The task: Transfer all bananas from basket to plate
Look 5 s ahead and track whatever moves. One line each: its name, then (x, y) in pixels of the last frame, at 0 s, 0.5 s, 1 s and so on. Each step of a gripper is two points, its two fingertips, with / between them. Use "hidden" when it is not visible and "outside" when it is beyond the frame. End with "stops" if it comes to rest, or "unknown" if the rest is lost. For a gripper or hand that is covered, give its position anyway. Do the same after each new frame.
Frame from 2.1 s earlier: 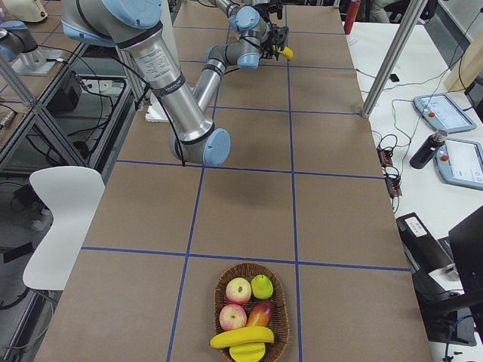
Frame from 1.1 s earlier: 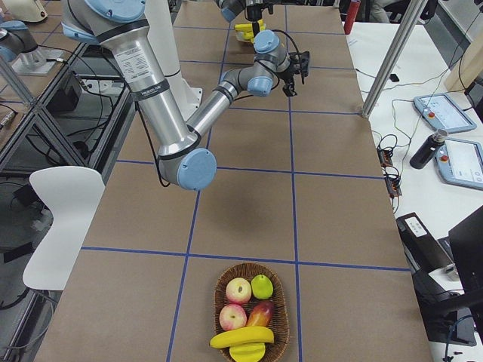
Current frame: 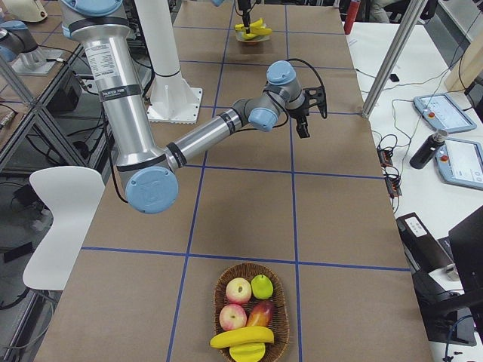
yellow banana: (250, 25) (261, 25) (258, 27) (255, 28) stops
yellow banana: (242, 336) (242, 336) (242, 336) (242, 336) (242, 336) (242, 336) (242, 336) (242, 336) (243, 336) (250, 334) (256, 332)
robot's left gripper: (247, 35)/(247, 36) (252, 29)/(251, 31) (252, 28)/(250, 32) (251, 26)/(248, 31) (255, 25)/(252, 28) (257, 25)/(253, 28) stops
robot's right gripper: (307, 117)/(308, 136) (306, 118)/(307, 138) (306, 119)/(306, 139) (308, 126)/(309, 145) (295, 169)/(299, 190) (281, 236)/(288, 262) (275, 288)/(284, 319) (266, 310)/(272, 343) (258, 320)/(259, 353) (244, 326)/(243, 356) (246, 332)/(246, 347)

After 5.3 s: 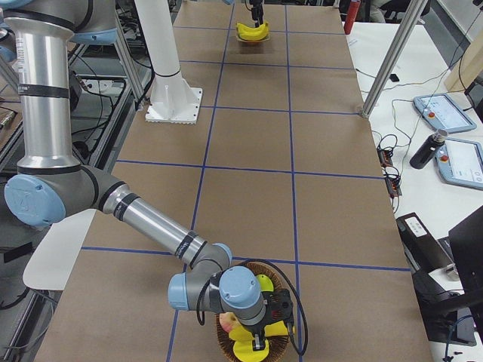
yellow banana: (261, 330) (301, 285) (339, 236) (345, 159) (325, 106) (308, 84) (291, 66) (280, 54) (275, 52) (267, 46) (256, 38)
robot's left gripper: (260, 27)/(256, 30) (261, 28)/(258, 31) (272, 32)/(271, 31) (277, 37)/(275, 35) (274, 45)/(272, 41) (269, 48)/(266, 43) (260, 52)/(256, 46) stops
robot's right gripper: (260, 324)/(261, 339) (295, 305)/(297, 319) (338, 233)/(339, 245) (344, 157)/(343, 167) (323, 102)/(320, 111) (302, 70)/(298, 79) (283, 52)/(280, 60) (273, 48)/(270, 56) (269, 45)/(266, 53) (273, 36)/(268, 53) (291, 54)/(287, 74)

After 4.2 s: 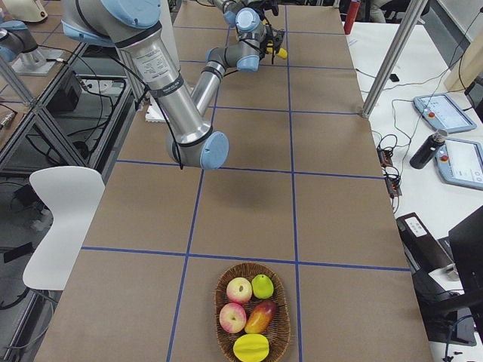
yellow banana: (273, 51) (262, 42) (252, 34) (258, 32) (257, 30) (252, 28) stops
robot's left gripper: (256, 52)/(254, 49) (256, 53)/(254, 51) (256, 47)/(255, 46) (251, 39)/(250, 40) (250, 28)/(248, 30) (252, 26)/(249, 30) (255, 23)/(249, 29) (259, 12)/(254, 17) outside outside outside
robot's right gripper: (270, 43)/(267, 53) (280, 37)/(275, 58) (299, 75)/(296, 94) (306, 118)/(307, 136) (307, 142)/(311, 161) (308, 145)/(312, 164) (308, 145)/(312, 164) (302, 158)/(307, 179) (288, 193)/(295, 216) (256, 239)/(261, 266) (253, 243)/(255, 271)

